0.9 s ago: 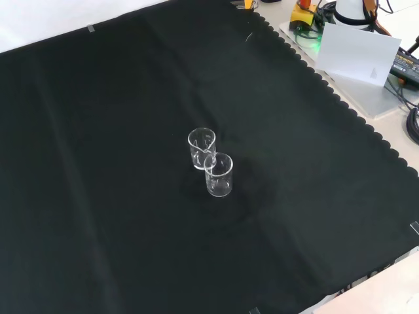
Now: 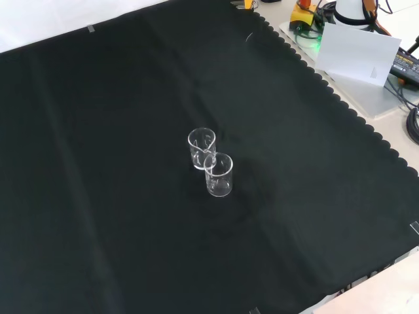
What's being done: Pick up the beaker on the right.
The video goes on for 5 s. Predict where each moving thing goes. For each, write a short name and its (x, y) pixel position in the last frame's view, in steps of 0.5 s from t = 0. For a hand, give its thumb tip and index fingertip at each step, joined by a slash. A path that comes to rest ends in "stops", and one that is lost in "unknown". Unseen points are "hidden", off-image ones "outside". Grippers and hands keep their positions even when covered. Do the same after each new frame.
white five-fingered robot hand: outside outside outside (220, 38)/(172, 26) (211, 48)/(160, 39) (202, 58)/(149, 52) (206, 89)/(155, 92) (211, 115)/(163, 126) (216, 120)/(168, 131) (219, 126)/(171, 137) (220, 132)/(172, 144)

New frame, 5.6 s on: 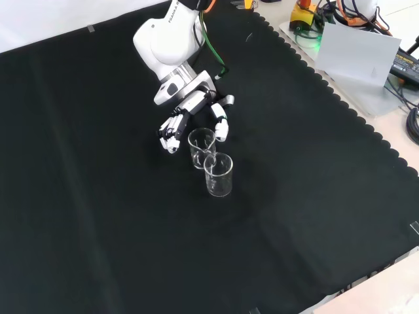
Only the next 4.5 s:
clear glass beaker: (202, 148) (202, 148) (202, 148) (202, 148) (202, 149) (202, 149) (203, 150) (204, 148) (196, 135) (196, 127)
white five-fingered robot hand: (220, 139)/(173, 152) (220, 141)/(174, 154) (220, 143)/(175, 155) (221, 145)/(176, 157) (220, 147)/(178, 158) (219, 149)/(181, 159) (221, 150)/(187, 160) (222, 150)/(190, 157) (215, 138)/(181, 142) (215, 131)/(181, 136)

